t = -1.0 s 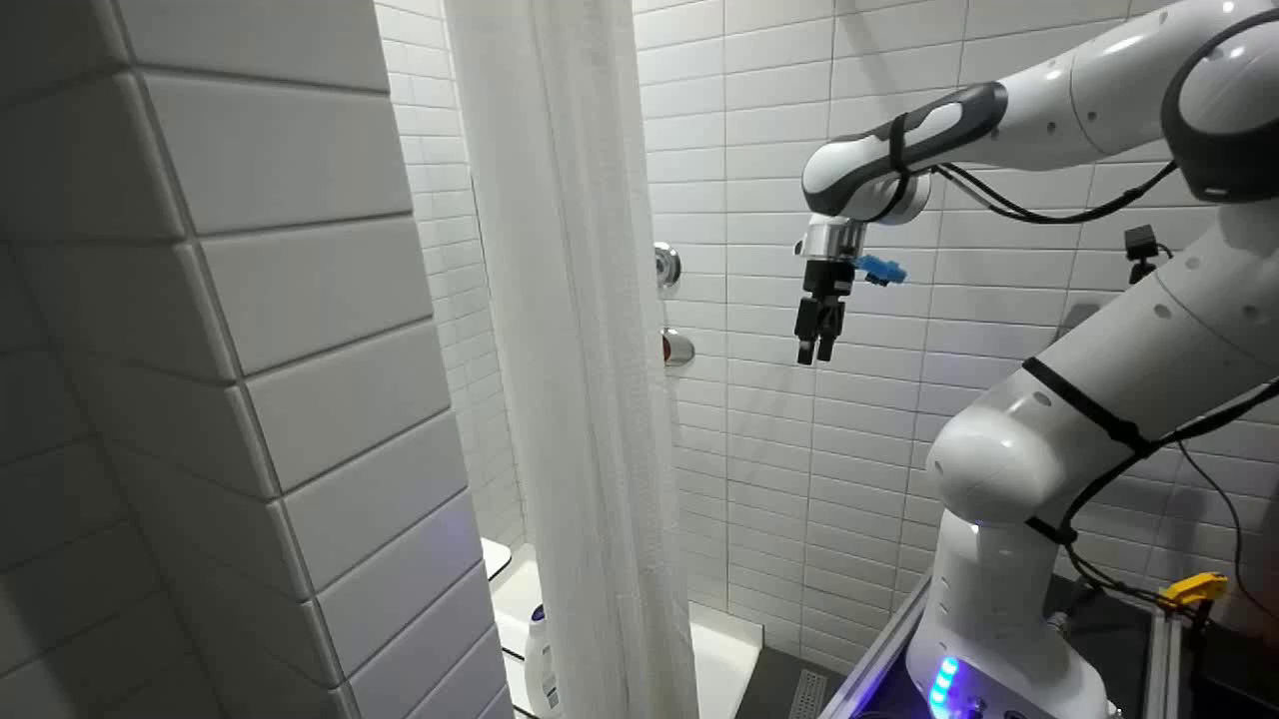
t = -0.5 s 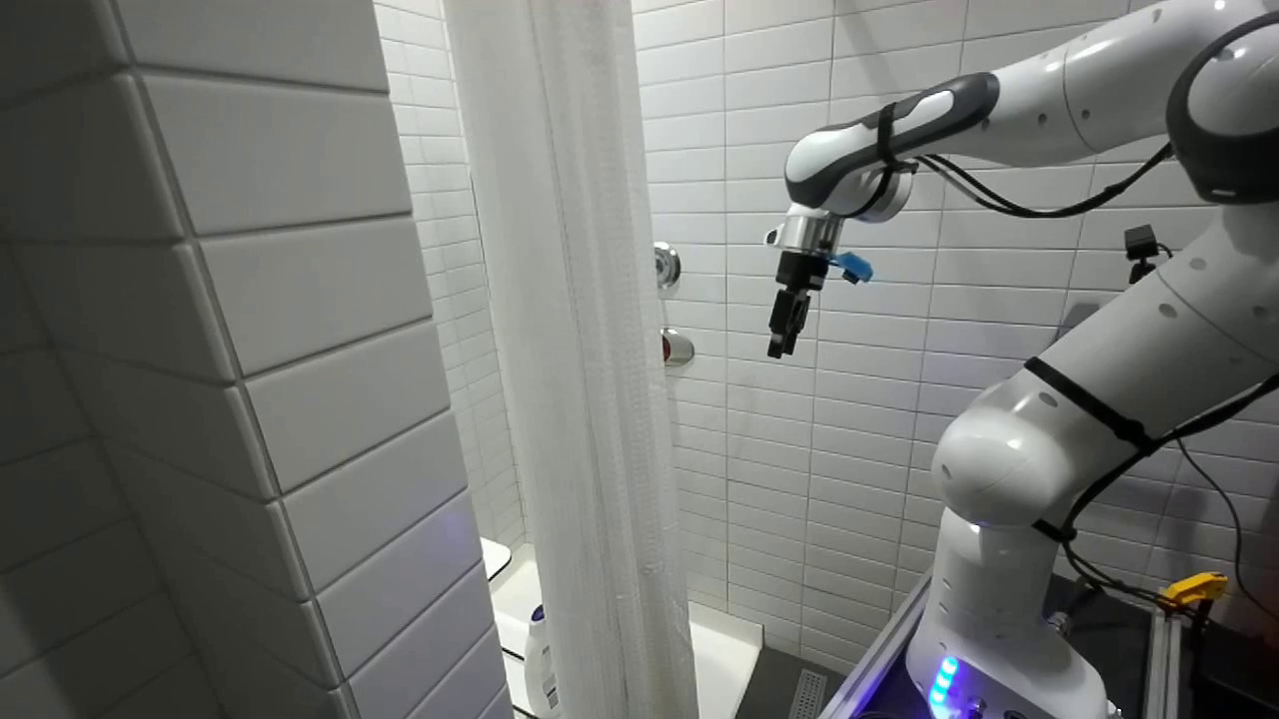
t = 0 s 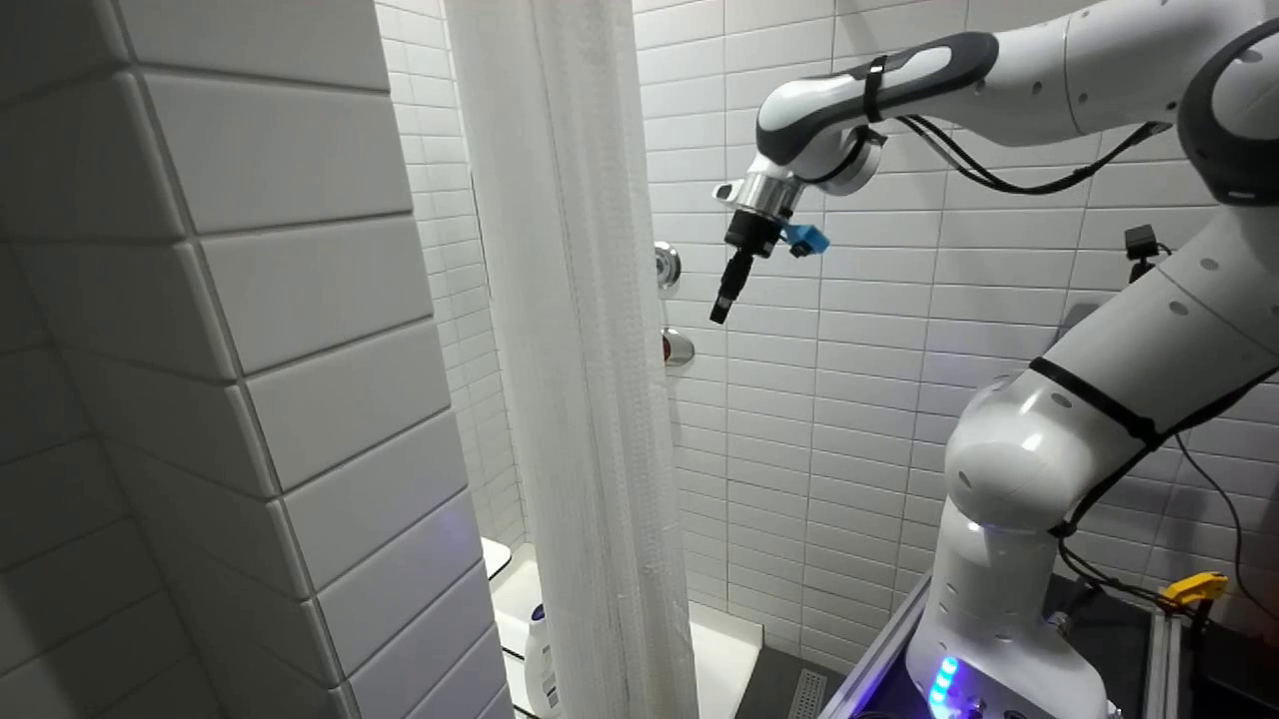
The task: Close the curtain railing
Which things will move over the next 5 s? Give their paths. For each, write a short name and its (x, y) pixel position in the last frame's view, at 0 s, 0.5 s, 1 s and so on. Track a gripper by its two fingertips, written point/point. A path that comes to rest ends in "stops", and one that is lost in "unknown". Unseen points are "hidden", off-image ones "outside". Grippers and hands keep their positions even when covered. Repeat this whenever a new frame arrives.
white shower curtain: (576, 344) (576, 344) (576, 344) (576, 344) (576, 344) (576, 344) (578, 344) (580, 344) (586, 344) (598, 344) (610, 344)
gripper: (718, 320)/(718, 325) (662, 272)/(677, 275) (616, 236)/(653, 238) (613, 219)/(666, 216) (612, 227)/(670, 220) (614, 235)/(656, 229) (634, 234)/(639, 233) (642, 232)/(644, 232) (652, 229)/(653, 229) (663, 224)/(664, 224) (693, 216)/(693, 217)

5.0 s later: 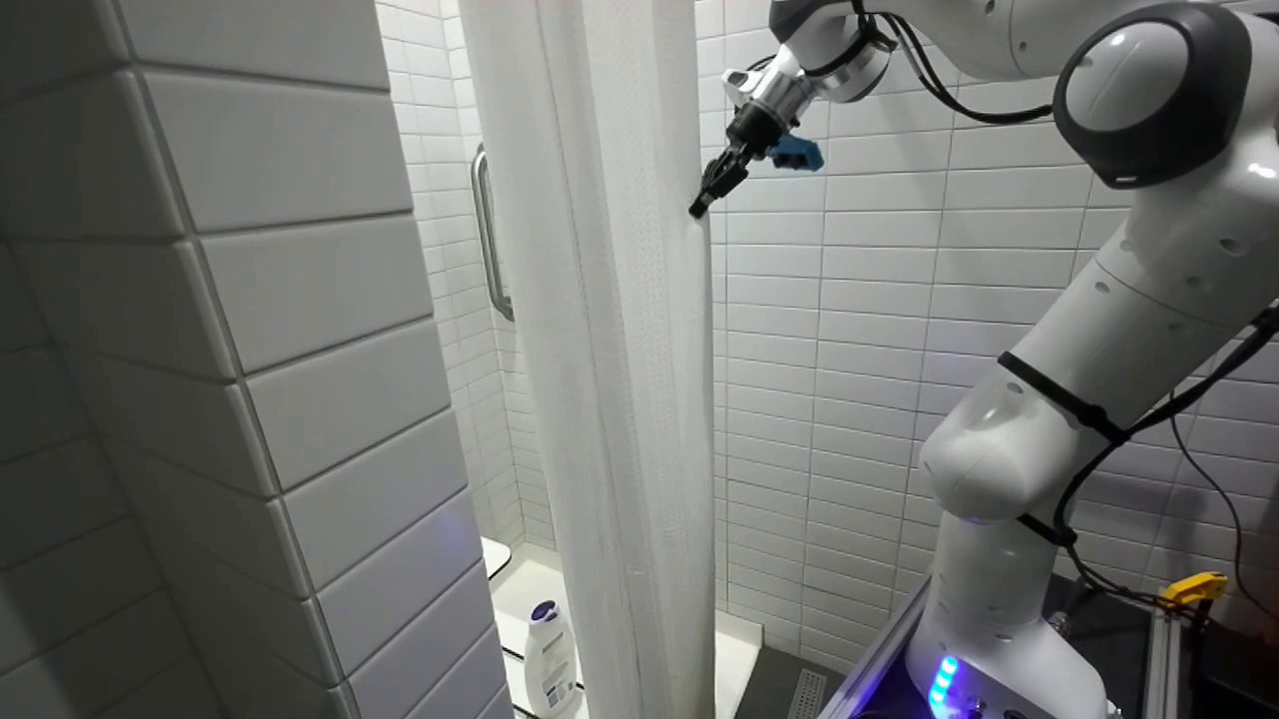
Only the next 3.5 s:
white shower curtain: (610, 344) (632, 344) (653, 344) (671, 341) (676, 340) (677, 342) (665, 343) (665, 340)
gripper: (693, 216)/(693, 217) (734, 210)/(734, 211) (769, 206)/(769, 206) (786, 205)/(785, 205) (796, 203)/(796, 203) (801, 217)/(798, 219) (815, 248)/(801, 256) (815, 265)/(797, 266)

